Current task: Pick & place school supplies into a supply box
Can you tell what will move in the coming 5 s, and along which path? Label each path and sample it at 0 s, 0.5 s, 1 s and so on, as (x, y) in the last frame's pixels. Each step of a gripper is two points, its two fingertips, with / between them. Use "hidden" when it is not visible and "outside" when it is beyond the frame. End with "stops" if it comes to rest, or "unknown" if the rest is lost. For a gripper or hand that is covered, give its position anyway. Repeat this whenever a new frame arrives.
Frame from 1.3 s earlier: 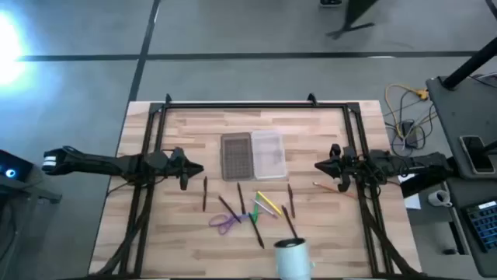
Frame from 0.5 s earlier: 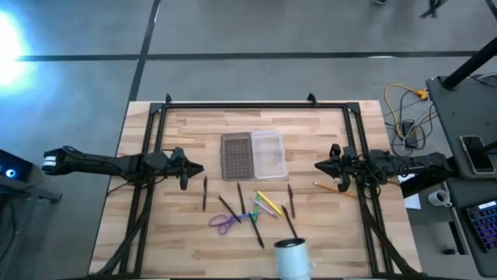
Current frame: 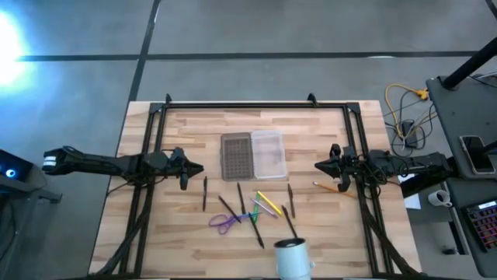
orange pencil: (335, 190) (335, 190) (335, 190) (335, 190) (335, 190) (335, 190) (335, 190) (335, 190) (335, 190) (329, 191) (307, 177)
robot's left gripper: (203, 169)/(204, 171) (203, 169)/(204, 171) (203, 169)/(204, 171) (206, 168)/(206, 167) (206, 166)/(206, 166) (206, 164)/(206, 164) (205, 160)/(205, 160) stops
robot's right gripper: (315, 165)/(315, 165) (315, 165)/(315, 165) (316, 164)/(316, 164) (330, 140)/(330, 140) (300, 144)/(300, 144) (309, 152)/(313, 150) (319, 171)/(325, 166) (328, 189)/(332, 182) (327, 191)/(330, 183) (326, 189)/(327, 188) (297, 170)/(297, 170)

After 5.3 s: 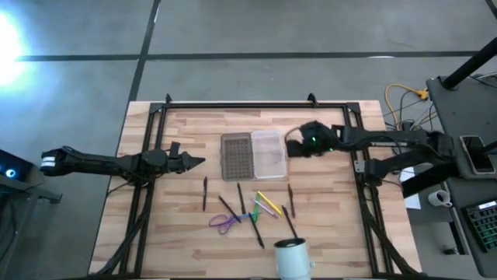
orange pencil: (287, 153) (271, 154) (260, 154) (261, 156) stops
robot's left gripper: (205, 160)/(205, 160) (205, 160)/(205, 159) (205, 160)/(205, 159) (205, 160)/(205, 159) (205, 159)/(205, 159) (203, 171)/(203, 172) (199, 166)/(203, 172) (208, 189)/(211, 197) (223, 214)/(226, 223) stops
robot's right gripper: (287, 152)/(287, 152) (262, 143)/(262, 143) (257, 149)/(257, 149) (259, 150)/(261, 150) (258, 164)/(259, 160) (263, 167)/(265, 162) (265, 172)/(267, 167) (279, 182)/(281, 176) (282, 174)/(284, 168) (287, 178)/(288, 172) (289, 179)/(291, 173)

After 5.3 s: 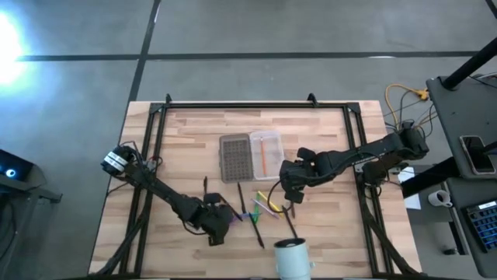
purple scissors: (230, 221) (231, 223) (242, 193) (257, 150) (261, 147) (262, 153) (264, 157) (264, 158) (265, 158) (266, 159) (270, 161)
black pen: (256, 230) (256, 243) stops
green mechanical pencil: (256, 209) (252, 220) stops
robot's left gripper: (226, 220)/(226, 224) (223, 230)/(223, 232) (240, 202)/(241, 203) (257, 149)/(258, 149) (271, 163)/(273, 163) (263, 163)/(264, 163) (262, 166)/(265, 167) (270, 162)/(272, 162) (260, 154)/(261, 155) (263, 150)/(264, 150) (273, 153)/(274, 154)
robot's right gripper: (289, 179)/(291, 173) (289, 177)/(291, 171) (291, 166)/(294, 163) (301, 151)/(305, 150) (305, 155)/(309, 154) (307, 157)/(311, 156) (307, 156)/(310, 155) (307, 157)/(310, 156) (304, 156)/(307, 154) stops

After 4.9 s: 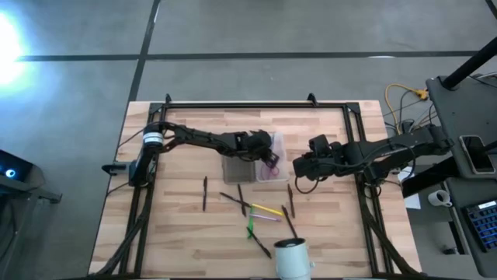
clear supply box with gray lid: (255, 158) (256, 158) (256, 158) (256, 158) (257, 159) (261, 160) (262, 161) (262, 161) (263, 161) stops
purple scissors: (269, 161) (270, 162) (271, 162) (271, 162) (272, 162) (277, 162) (278, 162) (282, 159) (283, 161) (283, 165) (283, 166)
robot's left gripper: (271, 153)/(273, 154) (270, 153)/(271, 154) (252, 156)/(253, 159) (228, 154)/(230, 156) (218, 150)/(220, 153) stops
robot's right gripper: (302, 156)/(306, 154) (302, 160)/(305, 158) (283, 159)/(289, 156) (267, 157)/(276, 155) (261, 157)/(270, 157) (275, 156)/(279, 156) (277, 155)/(280, 155) (278, 149)/(280, 149) (277, 152)/(278, 151) (276, 160)/(277, 160) (275, 161)/(279, 159)

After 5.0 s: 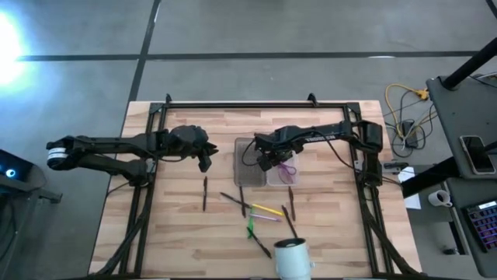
black pen: (205, 194) (205, 194) (205, 194) (205, 194) (205, 194) (204, 192) (214, 185) (239, 172) (264, 159) (277, 154) (273, 158)
robot's left gripper: (217, 147)/(218, 150) (216, 148)/(218, 150) (208, 155)/(210, 156) (198, 177)/(201, 178) (202, 187)/(209, 189) (203, 187)/(207, 189) (214, 182)/(214, 182) (249, 155)/(249, 155) (279, 151)/(279, 151) (279, 149)/(279, 149) (274, 151)/(278, 151)
robot's right gripper: (275, 161)/(279, 159) (274, 151)/(280, 147) (290, 160)/(296, 156) (295, 166)/(301, 160) (296, 168)/(302, 162) (296, 168)/(302, 162) (299, 160)/(306, 156) (308, 154)/(315, 152) (308, 153)/(315, 151) stops

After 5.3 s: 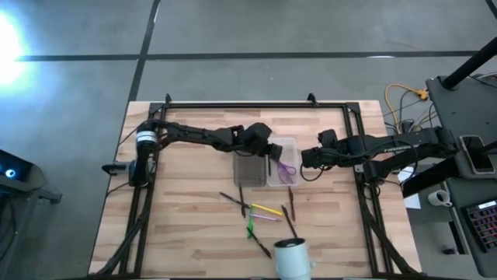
black pen: (235, 200) (235, 200) (235, 200) (235, 200) (237, 201) (236, 201) (237, 199) (246, 184) (261, 161) (275, 149) (274, 153)
robot's left gripper: (277, 151)/(281, 153) (258, 158)/(261, 162) (238, 168)/(239, 174) (231, 193)/(228, 199) (237, 197)/(234, 202) (237, 198)/(237, 198) (238, 200)/(238, 201) (234, 198)/(234, 199) (266, 157)/(266, 157) (277, 147)/(277, 147) (275, 157)/(278, 156)
robot's right gripper: (312, 152)/(318, 150) (311, 153)/(318, 149) (311, 162)/(316, 159) (310, 167)/(315, 163) (310, 169)/(314, 166) (311, 170)/(315, 167) (306, 166)/(309, 162) (305, 162)/(309, 159) (316, 149)/(320, 148) (312, 148)/(316, 148) (313, 154)/(316, 154)

